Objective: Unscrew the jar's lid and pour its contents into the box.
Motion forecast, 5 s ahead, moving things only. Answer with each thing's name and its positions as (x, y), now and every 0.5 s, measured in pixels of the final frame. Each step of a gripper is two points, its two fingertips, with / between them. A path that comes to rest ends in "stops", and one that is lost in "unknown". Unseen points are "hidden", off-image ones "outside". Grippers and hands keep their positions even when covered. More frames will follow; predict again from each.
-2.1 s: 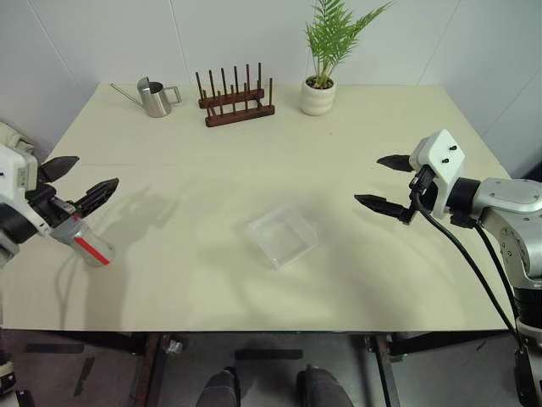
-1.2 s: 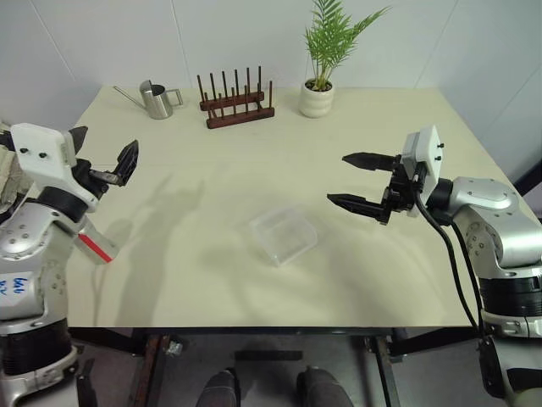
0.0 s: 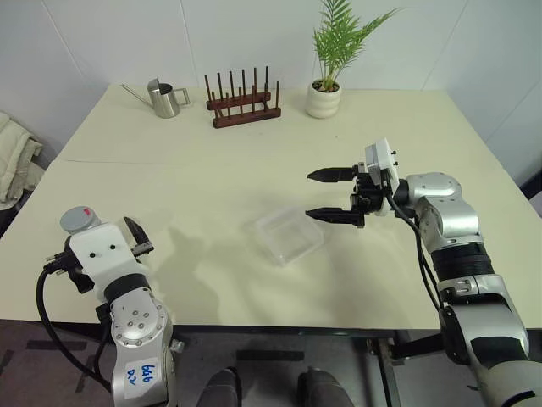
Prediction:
silver jar with red stripe: (97, 237) (97, 237) (97, 237) (97, 237) (97, 237) (110, 223) (132, 200) (154, 177) (227, 187) (250, 213) (253, 211)
grey lid with red mark: (78, 220) (78, 220) (78, 220) (78, 220) (78, 220) (93, 205) (117, 180) (141, 155) (221, 163) (247, 190) (251, 189)
left gripper: (75, 233)/(124, 217) (86, 250)/(129, 233) (75, 249)/(116, 231) (73, 244)/(113, 224) (69, 240)/(107, 219) (82, 221)/(118, 204) (106, 194)/(140, 184) (130, 167)/(163, 165) (218, 166)/(236, 181) (249, 191)/(259, 211) (251, 190)/(261, 215)
right gripper: (307, 176)/(305, 213) (306, 175)/(303, 211) (304, 174)/(301, 209) (304, 173)/(299, 208) (304, 172)/(299, 207) (304, 167)/(296, 202) (304, 159)/(291, 195) (304, 152)/(285, 187) (298, 139)/(266, 170) (268, 149)/(233, 181) (263, 165)/(231, 194)

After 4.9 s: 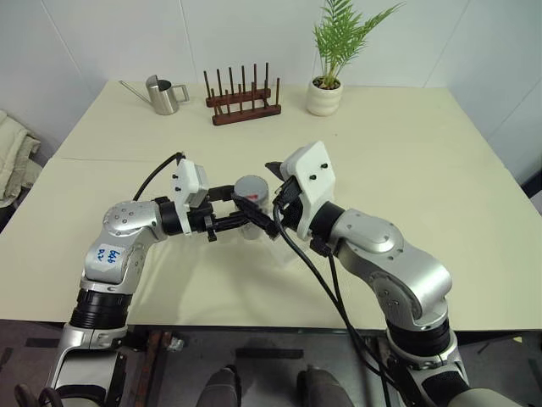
silver jar with red stripe: (252, 211) (254, 211) (255, 211) (257, 215) (253, 226) (249, 226) (250, 231) (248, 232) (247, 232) (245, 229) (242, 226)
grey lid with red mark: (251, 189) (252, 189) (253, 188) (255, 192) (248, 203) (245, 203) (246, 205) (246, 209) (248, 209) (246, 206) (242, 203)
left gripper: (251, 190)/(261, 215) (251, 190)/(261, 215) (252, 190)/(260, 215) (255, 193)/(262, 219) (250, 203)/(257, 231) (246, 203)/(253, 231) (246, 206)/(251, 236) (246, 209)/(247, 238) (247, 208)/(249, 238) (246, 205)/(249, 234) (244, 202)/(249, 231)
right gripper: (264, 165)/(230, 194) (261, 167)/(231, 194) (257, 169)/(232, 195) (252, 174)/(234, 202) (239, 184)/(229, 218) (235, 183)/(226, 217) (232, 174)/(218, 222) (229, 174)/(214, 223) (225, 172)/(211, 220) (252, 169)/(236, 214) (297, 159)/(276, 199)

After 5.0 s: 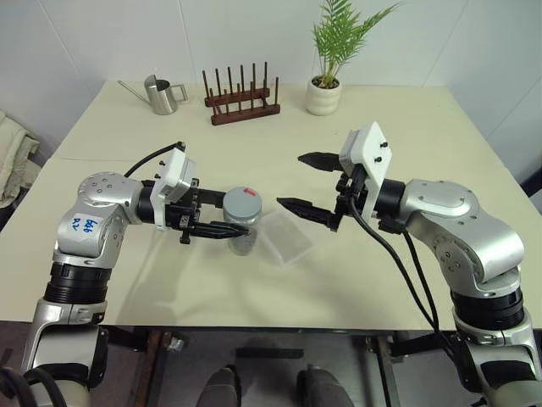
silver jar with red stripe: (242, 226) (243, 225) (246, 222) (248, 221) (247, 219) stops
left gripper: (244, 202)/(249, 231) (244, 202)/(249, 229) (246, 198)/(251, 227) (249, 197)/(253, 226) (248, 196)/(253, 224) stops
right gripper: (297, 159)/(276, 199) (282, 139)/(257, 181) (235, 165)/(213, 208) (239, 165)/(217, 206) (255, 168)/(233, 208) (270, 170)/(249, 210) (279, 168)/(257, 208) (280, 164)/(258, 204) (281, 159)/(258, 200) (268, 157)/(244, 198) (257, 163)/(233, 204)

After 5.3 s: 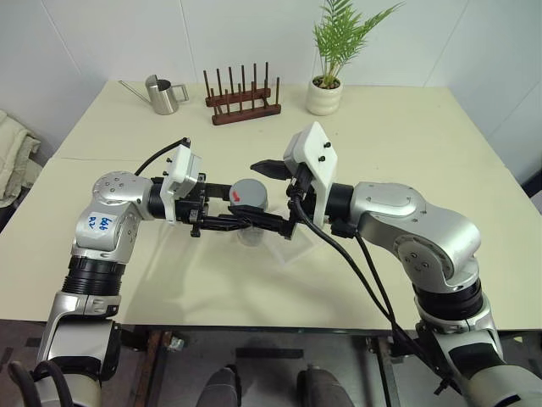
right gripper: (250, 167)/(227, 208) (256, 167)/(234, 207) (258, 166)/(237, 207) (255, 169)/(234, 210) (248, 176)/(233, 211) (246, 176)/(231, 210) (246, 176)/(234, 207) (245, 170)/(234, 201) (246, 170)/(236, 201) (245, 174)/(238, 205) (246, 175)/(239, 208)

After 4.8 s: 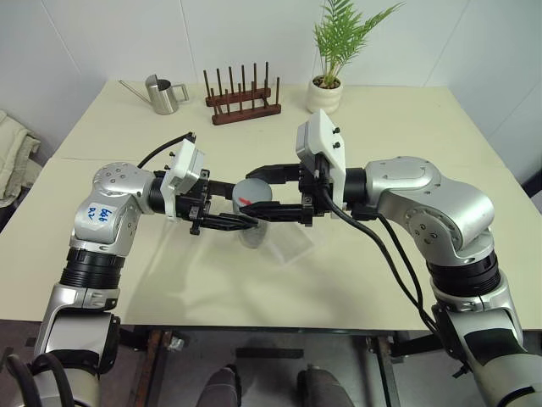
silver jar with red stripe: (252, 218) (256, 213) (261, 207) (265, 197) (267, 195) (267, 197) (244, 147) (236, 138) (242, 144) (270, 159) (307, 162)
grey lid with red mark: (252, 194) (255, 190) (259, 183) (263, 174) (270, 156) (314, 125) (375, 202) (374, 222) (374, 231) stops
left gripper: (253, 194)/(258, 223) (256, 190)/(263, 218) (260, 185)/(268, 211) (263, 176)/(271, 201) (265, 175)/(274, 200) (266, 179)/(274, 202) (238, 130)/(253, 152) (230, 121)/(246, 143) (240, 128)/(252, 152) (282, 149)/(281, 165) (312, 163)/(317, 169)
right gripper: (245, 176)/(239, 209) (249, 172)/(241, 203) (254, 165)/(244, 195) (259, 156)/(247, 185) (269, 138)/(254, 166) (317, 109)/(295, 133) (384, 192)/(361, 202) (387, 212)/(362, 219) (400, 220)/(370, 236) (399, 227)/(376, 256) (398, 228)/(374, 258)

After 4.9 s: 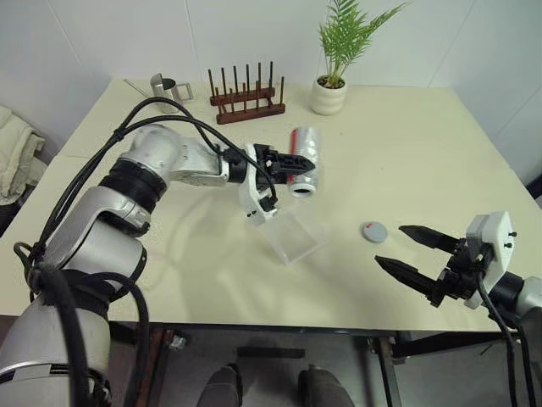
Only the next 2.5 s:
silver jar with red stripe: (304, 161) (318, 165) (308, 154) (252, 127) (242, 169) (243, 186)
left gripper: (311, 160)/(316, 166) (317, 174)/(323, 179) (312, 163)/(317, 166) (238, 115)/(264, 127) (230, 157)/(252, 167) (232, 172)/(252, 184)
right gripper: (398, 227)/(374, 257) (396, 232)/(374, 262) (393, 220)/(370, 250) (386, 212)/(366, 245) (375, 211)/(358, 244) (373, 213)/(358, 246)

